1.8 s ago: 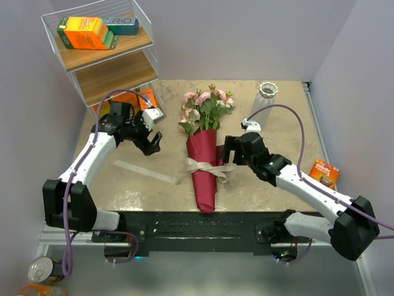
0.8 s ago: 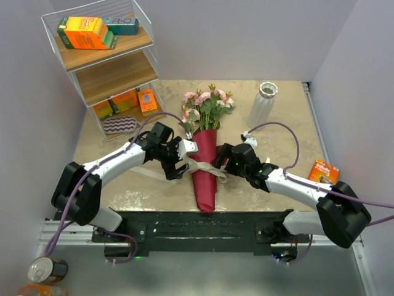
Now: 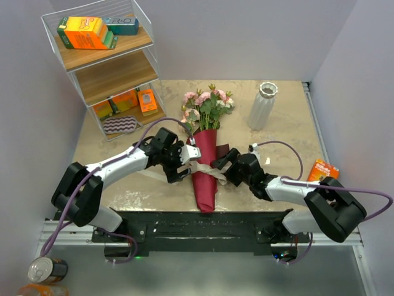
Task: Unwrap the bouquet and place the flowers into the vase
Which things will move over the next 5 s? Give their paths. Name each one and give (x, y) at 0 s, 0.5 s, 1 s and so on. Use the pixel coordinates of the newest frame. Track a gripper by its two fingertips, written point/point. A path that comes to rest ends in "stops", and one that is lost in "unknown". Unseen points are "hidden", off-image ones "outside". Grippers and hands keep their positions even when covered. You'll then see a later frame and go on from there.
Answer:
robot's left gripper: (177, 161)/(182, 179) (178, 163)/(181, 178) (180, 171)/(180, 171) (181, 169)/(181, 169) (160, 149)/(160, 149) (128, 138)/(128, 138) (106, 114)/(126, 126) (127, 123)/(144, 135) (133, 127)/(148, 140) stops
robot's right gripper: (212, 162)/(223, 174) (221, 158)/(223, 160) (224, 159)/(224, 159) (241, 150)/(241, 150) (270, 145)/(270, 145) (286, 141)/(291, 145) (255, 126)/(274, 134) (204, 148)/(219, 148) (198, 160)/(213, 158) (185, 192)/(203, 176) (197, 203)/(208, 187)

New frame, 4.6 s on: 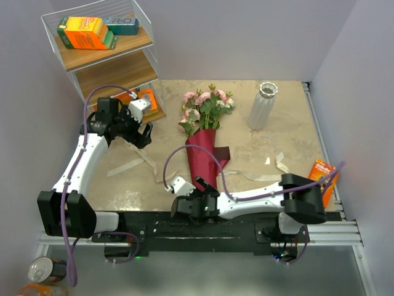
robot's left gripper: (135, 129)/(151, 141) (134, 128)/(149, 140) (132, 128)/(148, 140) (131, 128)/(147, 140) (133, 131)/(149, 143) (133, 134)/(148, 146) (132, 133)/(148, 146) (133, 133)/(148, 146) (172, 128)/(178, 143) (193, 130)/(192, 141) (198, 141)/(197, 145)
robot's right gripper: (193, 203)/(207, 186) (199, 201)/(209, 187) (203, 185)/(208, 181) (204, 148)/(224, 144) (191, 136)/(206, 133) (190, 135)/(201, 132) (193, 137)/(200, 136) (196, 137)/(196, 137) (203, 115)/(219, 115) (211, 115)/(225, 115) (214, 114)/(227, 114)

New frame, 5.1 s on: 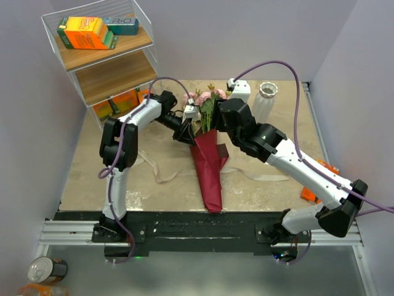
cream ribbon: (196, 171) (189, 163) stops
dark red wrapping paper: (209, 166) (194, 158) (191, 156) (191, 156) (191, 156) (191, 157) (186, 155) (192, 156) (196, 157) stops
bunch of pink roses: (204, 126) (200, 122) stops
robot's left gripper: (196, 143)/(196, 144) (197, 125)/(197, 127) (193, 121)/(194, 136) (182, 112)/(183, 126) (186, 118)/(186, 129) (189, 130)/(189, 130) (193, 118)/(193, 118) (202, 118)/(205, 138) (170, 107)/(183, 123) (182, 114)/(194, 129) (188, 122)/(194, 129)
robot's right gripper: (213, 114)/(226, 114) (211, 115)/(223, 115) (215, 116)/(230, 116) (215, 117)/(229, 118) (216, 119)/(229, 119) (218, 120)/(230, 120) (220, 122)/(232, 123) (223, 124)/(239, 124) (227, 124)/(243, 124) (234, 124)/(251, 125) (237, 124)/(254, 125)

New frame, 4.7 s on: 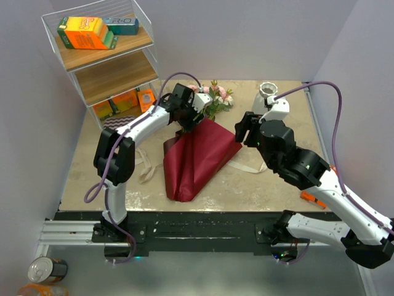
dark red wrapping paper: (197, 157) (197, 157) (197, 156) (198, 156) (201, 162) (204, 169) stops
robot's left gripper: (185, 116)/(194, 128) (187, 124)/(193, 132) (187, 132)/(189, 134) (190, 131)/(190, 131) (192, 136)/(192, 136) (189, 155)/(188, 160) (183, 167)/(180, 179) (179, 136)/(183, 146) (184, 132)/(189, 142) (177, 123)/(184, 132) (184, 138)/(184, 138)
robot's right gripper: (237, 124)/(254, 125) (237, 124)/(255, 125) (238, 124)/(255, 125) (239, 117)/(256, 119) (243, 112)/(261, 113) (242, 114)/(260, 115) (217, 131)/(236, 128) (210, 139)/(228, 133) (215, 141)/(232, 135) (217, 141)/(235, 135) (219, 140)/(237, 135)

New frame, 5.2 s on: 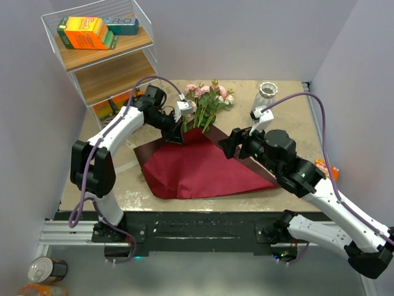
dark red wrapping paper: (203, 168) (207, 168) (202, 178) (197, 188) (192, 198) stops
bunch of pink roses: (198, 121) (198, 121) (198, 121) (198, 121) (198, 121) (196, 121) (195, 121) (194, 121) (191, 120) (188, 120) (187, 122)
cream-white rose stem: (210, 121) (210, 121) (210, 121) (210, 121) (210, 121) (210, 121) (209, 122) (209, 122) (207, 123) (205, 124) (215, 94)
robot's left gripper: (184, 143)/(184, 143) (181, 183)/(180, 186) (176, 200)/(169, 212) (185, 177)/(172, 204) (178, 128)/(183, 155) (162, 129)/(174, 147) (158, 132)/(170, 150) stops
robot's right gripper: (219, 141)/(237, 135) (219, 142)/(237, 136) (212, 153)/(227, 148) (194, 182)/(207, 173) (198, 174)/(213, 167) (203, 139)/(211, 138) (196, 137)/(206, 137) (196, 137)/(203, 137) (199, 136)/(205, 136) (204, 137)/(204, 137) (212, 112)/(212, 112)

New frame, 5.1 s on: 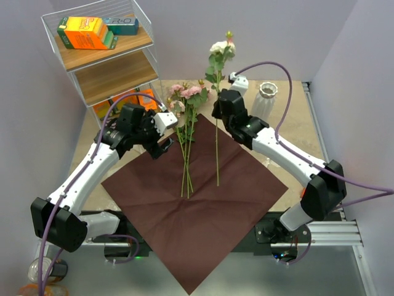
cream-white rose stem: (219, 83) (259, 13) (289, 8) (297, 11) (297, 17) (307, 24) (303, 50) (308, 61) (311, 63) (315, 65) (316, 66)
robot's left gripper: (155, 131)/(167, 150) (157, 127)/(168, 146) (153, 123)/(165, 141) (153, 121)/(165, 138) (153, 121)/(164, 139) (151, 121)/(162, 140) (150, 121)/(161, 140) (150, 119)/(161, 139) (148, 117)/(160, 136) (132, 114)/(146, 127) (134, 118)/(148, 131)
robot's right gripper: (217, 103)/(217, 103) (257, 22)/(257, 22) (289, 4)/(289, 4) (291, 17)/(291, 17) (291, 34)/(293, 34) (274, 41)/(295, 47) (260, 66)/(282, 71) (262, 87)/(288, 91) (215, 95)/(242, 90) (179, 133)/(199, 127) (187, 136)/(207, 135)

